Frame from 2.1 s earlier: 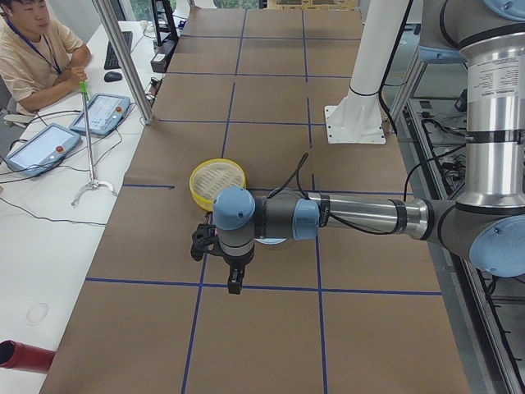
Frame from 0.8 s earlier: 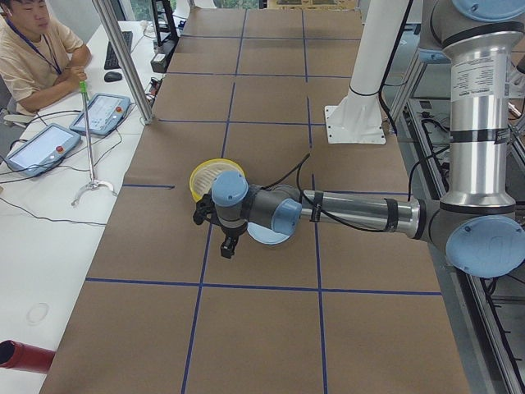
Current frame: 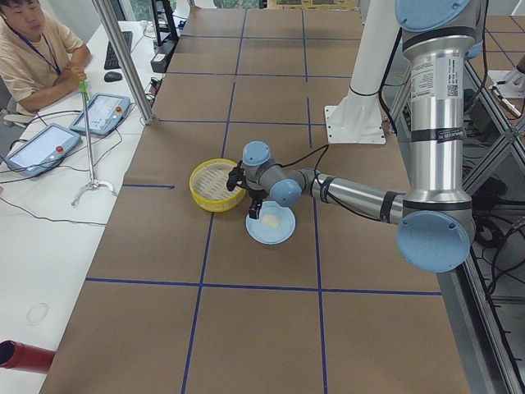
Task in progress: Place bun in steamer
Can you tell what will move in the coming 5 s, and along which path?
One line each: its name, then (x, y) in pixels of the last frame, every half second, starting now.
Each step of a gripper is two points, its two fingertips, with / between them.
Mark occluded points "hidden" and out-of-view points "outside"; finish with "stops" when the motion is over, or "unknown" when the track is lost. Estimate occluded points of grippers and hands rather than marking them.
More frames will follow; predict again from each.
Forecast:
pale cream bun: (271, 220) (271, 220) (271, 220) (271, 220) (271, 220) (271, 219) (270, 216) (255, 200) (240, 183) (227, 171) (220, 173)
robot's left gripper: (254, 218)/(261, 199) (255, 223)/(263, 205) (260, 225)/(267, 209) (264, 230)/(271, 214) (267, 233)/(274, 217) (268, 230)/(273, 216) (269, 226)/(272, 218) (266, 209)/(270, 202) (253, 192)/(256, 184) (230, 179)/(231, 172) (219, 180)/(220, 173)

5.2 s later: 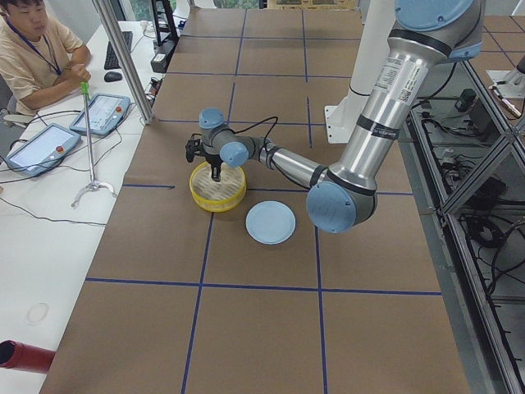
robot's left gripper: (218, 181)/(218, 175) (218, 185)/(218, 178) (218, 186)/(219, 179) (220, 187)/(221, 180) (223, 188)/(224, 180) (222, 189)/(224, 175) (209, 183)/(211, 165) (201, 204)/(209, 184) (210, 259)/(221, 234) (235, 294)/(244, 265) (242, 290)/(249, 260)

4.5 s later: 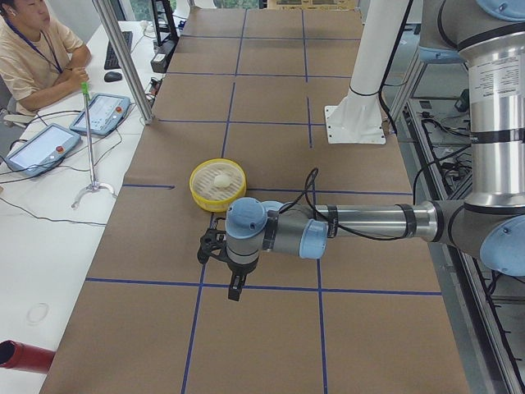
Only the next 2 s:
robot's left gripper: (236, 294)/(245, 265) (242, 290)/(249, 260) (248, 292)/(254, 262) (249, 294)/(254, 263) (246, 288)/(250, 258)

